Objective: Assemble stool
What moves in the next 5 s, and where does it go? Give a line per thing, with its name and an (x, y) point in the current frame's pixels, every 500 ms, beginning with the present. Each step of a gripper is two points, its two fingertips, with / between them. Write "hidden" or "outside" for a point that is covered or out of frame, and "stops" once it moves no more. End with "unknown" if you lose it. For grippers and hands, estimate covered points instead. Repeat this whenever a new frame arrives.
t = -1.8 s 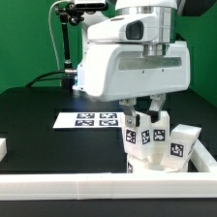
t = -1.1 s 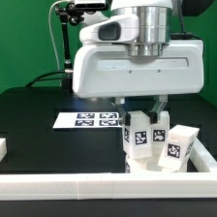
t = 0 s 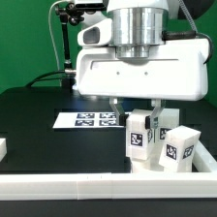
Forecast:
white stool leg: (140, 138) (148, 138) (156, 139) (156, 140) (157, 140) (158, 141) (160, 141) stops
round white stool seat: (161, 168) (166, 168) (172, 168) stops
white stool leg: (179, 150) (187, 149) (195, 149) stops
white stool leg: (167, 133) (170, 133) (172, 134) (171, 134) (169, 133) stops
gripper: (126, 125)/(147, 127) (130, 126)/(146, 128) (145, 124)/(158, 127) (147, 125)/(159, 128) (149, 126)/(154, 130) (153, 126)/(151, 130) (158, 126)/(150, 131) (158, 117)/(146, 124) (157, 109)/(150, 115) (145, 111)/(167, 116) (141, 112)/(174, 115)

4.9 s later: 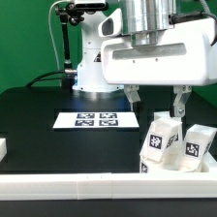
white stool leg: (161, 141) (161, 141) (161, 141) (161, 141) (161, 141) (161, 142) (161, 142) (158, 143) (155, 145) (155, 145) (157, 144)
white stool leg: (168, 134) (168, 134) (168, 134) (168, 134) (168, 134) (168, 134) (168, 134) (167, 134) (166, 134) (162, 133) (158, 134)
gripper: (142, 112)/(173, 115) (139, 113)/(180, 113) (138, 114)/(181, 112) (134, 118)/(172, 114) (142, 121)/(175, 116) (147, 125)/(179, 119) (151, 125)/(168, 122) (150, 125)/(168, 122) (144, 125)/(167, 125) (147, 125)/(168, 126) (153, 125)/(170, 126)

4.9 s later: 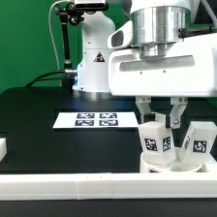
gripper: (151, 125)/(169, 126) (157, 124)/(168, 126) (163, 125)/(167, 127) (167, 125)/(165, 128) (164, 112)/(168, 114) (156, 114)/(178, 116) (141, 114)/(177, 113) (136, 116)/(180, 115) (138, 116)/(178, 114) (145, 117)/(172, 114) (151, 123)/(167, 119)

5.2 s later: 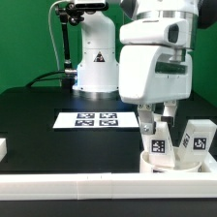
white stool leg: (158, 145) (159, 145) (159, 145) (153, 146) (148, 146) (148, 146) (148, 146) (155, 145) (158, 145) stops
round white stool seat: (171, 166) (169, 167) (167, 167) (161, 167) (157, 167) (157, 167) (157, 167) (166, 167) (171, 167) stops
white stool leg: (197, 142) (195, 143) (194, 143) (188, 144) (184, 144) (183, 143) (183, 142) (192, 145) (197, 147) (196, 149) (195, 149)
white stool leg: (155, 135) (154, 135) (152, 135) (146, 135) (143, 135) (143, 135) (142, 134) (157, 134) (167, 135) (170, 135) (171, 135)
gripper: (151, 129)/(166, 124) (153, 138)/(170, 133) (155, 137)/(166, 134) (145, 136)/(164, 135) (138, 137)/(160, 138) (139, 136)/(160, 138) (141, 136)/(157, 139) (152, 136)/(160, 140) (159, 135)/(161, 140) (165, 136)/(156, 140) (166, 136)/(155, 140)

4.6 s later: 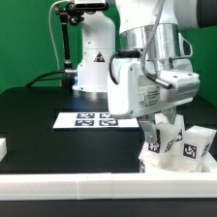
white stool leg: (159, 146) (159, 146) (158, 146) (156, 146) (153, 145) stops
round white stool seat: (171, 168) (171, 168) (171, 167) (171, 167) (169, 167) stops
white stool leg: (195, 149) (195, 149) (195, 149) (193, 149) (190, 149) stops
gripper: (166, 136)/(156, 140) (166, 136)/(155, 140) (166, 136)/(153, 141) (168, 127)/(149, 133) (166, 124)/(150, 129) (169, 118)/(161, 120) (170, 111)/(168, 112) (144, 117)/(172, 113) (139, 118)/(175, 113) (130, 119)/(167, 114) (128, 119)/(166, 114)

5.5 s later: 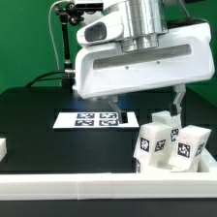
white stool leg: (152, 145) (152, 145) (152, 145) (152, 145) (150, 146) (146, 147) (144, 148) (143, 148) (141, 148) (139, 148) (137, 148)
round white stool seat: (167, 167) (167, 167) (167, 167) (167, 167) (166, 167) (161, 168) (160, 168) stops
white stool leg: (189, 149) (189, 149) (189, 149) (189, 149) (188, 149) (184, 149) (183, 149) stops
white stool leg: (166, 134) (166, 134) (166, 134) (166, 134) (165, 134) (160, 134) (158, 134) stops
gripper: (128, 121)/(170, 115) (124, 123)/(163, 117) (126, 128)/(159, 120) (127, 129)/(161, 122) (139, 128)/(159, 124) (136, 129)/(155, 126) (127, 130)/(158, 127) (118, 129)/(160, 128) (124, 130)/(160, 128) (127, 130)/(148, 129) (130, 129)/(150, 130)

